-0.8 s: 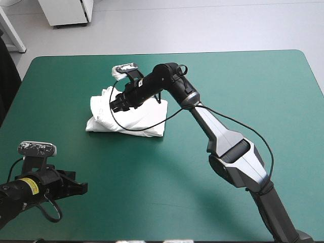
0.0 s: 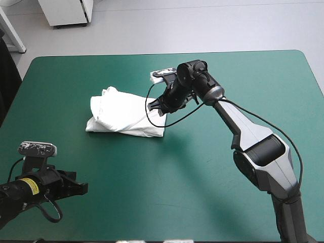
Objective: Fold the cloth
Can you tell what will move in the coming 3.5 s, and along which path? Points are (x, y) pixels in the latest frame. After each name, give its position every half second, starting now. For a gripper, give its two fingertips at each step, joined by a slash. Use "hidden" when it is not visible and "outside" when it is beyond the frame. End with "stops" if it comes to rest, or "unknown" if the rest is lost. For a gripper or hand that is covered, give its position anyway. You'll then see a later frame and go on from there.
white folded cloth: (127, 114) (133, 115) (139, 115) (168, 110) (234, 111) (268, 117) (273, 119) (273, 119)
right gripper: (160, 115)/(153, 108) (168, 118)/(163, 112) (175, 120)/(173, 116) (205, 118)/(205, 115) (272, 128)/(272, 125) (305, 137)/(306, 134) (308, 131)/(315, 124) outside

